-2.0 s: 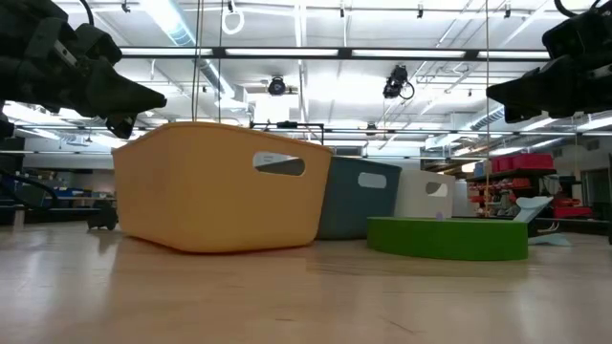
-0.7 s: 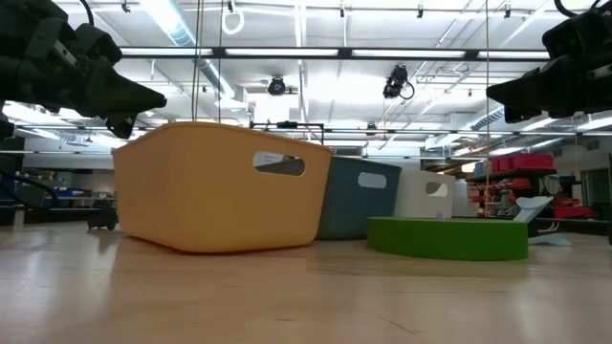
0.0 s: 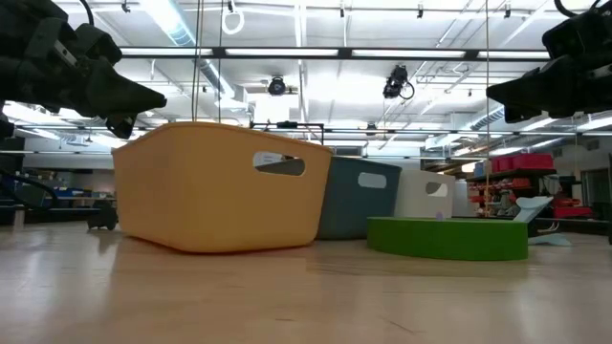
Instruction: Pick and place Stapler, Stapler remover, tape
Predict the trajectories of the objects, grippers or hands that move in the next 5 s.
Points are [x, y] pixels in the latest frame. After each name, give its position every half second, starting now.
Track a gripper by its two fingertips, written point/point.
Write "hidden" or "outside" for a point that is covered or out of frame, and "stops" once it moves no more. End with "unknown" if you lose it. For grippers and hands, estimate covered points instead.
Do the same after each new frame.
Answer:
robot's left gripper: [164, 104]/[163, 103] [164, 105]/[163, 103] [164, 105]/[163, 103] [167, 90]/[166, 88] [169, 33]/[168, 30] outside outside outside outside outside outside

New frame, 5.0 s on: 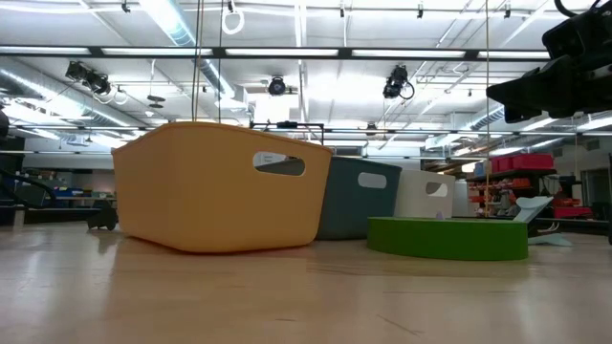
robot's left gripper: outside [210, 13]/[211, 12] [204, 53]/[205, 52] [202, 91]/[202, 91] [202, 115]/[202, 115] [202, 135]/[205, 134] [186, 163]/[195, 163] [173, 177]/[183, 179] [174, 191]/[183, 195] [181, 193]/[190, 199] [180, 204]/[190, 210]

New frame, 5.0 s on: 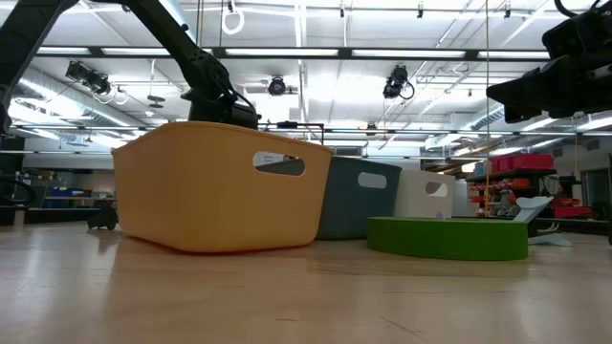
pink tape roll: hidden hidden hidden hidden hidden hidden hidden hidden [272, 117] [295, 102] [305, 101]
robot's left gripper: [180, 204]/[190, 210] [182, 205]/[190, 210] [183, 205]/[189, 209] [183, 206]/[189, 209] [177, 205]/[181, 208] [181, 190]/[185, 193] [191, 177]/[196, 178] [235, 146]/[239, 145] [280, 113]/[284, 109] [299, 97]/[299, 92] [305, 97]/[303, 90]

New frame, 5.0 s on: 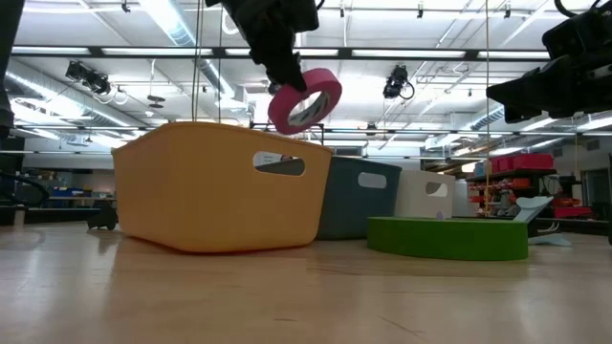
pink tape roll: [305, 101] [308, 132] [307, 150] [302, 147] [290, 131] [277, 115] [270, 110] [240, 109] [217, 107] [212, 105] [207, 102]
robot's left gripper: [305, 97]/[303, 90] [308, 127]/[304, 122] [305, 150]/[301, 145] [300, 152]/[295, 147] [271, 123]/[262, 118] [260, 109]/[249, 102] [261, 108]/[250, 101] [217, 108]/[202, 99] [190, 99]/[170, 87] [181, 95]/[159, 84] [182, 95]/[159, 84]

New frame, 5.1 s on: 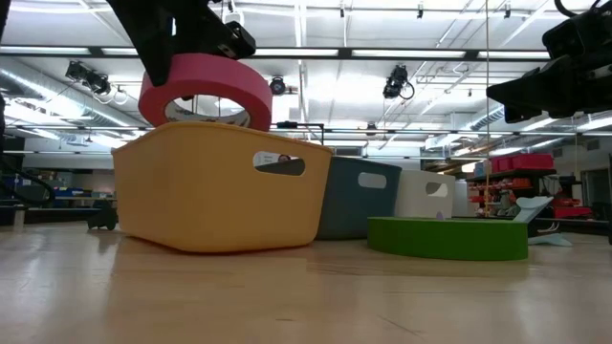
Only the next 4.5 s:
pink tape roll: [206, 101] [210, 104] [208, 133] [203, 159] hidden hidden hidden hidden hidden hidden
robot's left gripper: [182, 95]/[160, 84] [183, 95]/[160, 85] [183, 128]/[160, 120] [175, 149]/[154, 144] [177, 151]/[143, 141] [163, 129]/[121, 115] [195, 100]/[170, 90] [195, 143]/[182, 139] [209, 153]/[201, 150] [219, 158]/[213, 155]

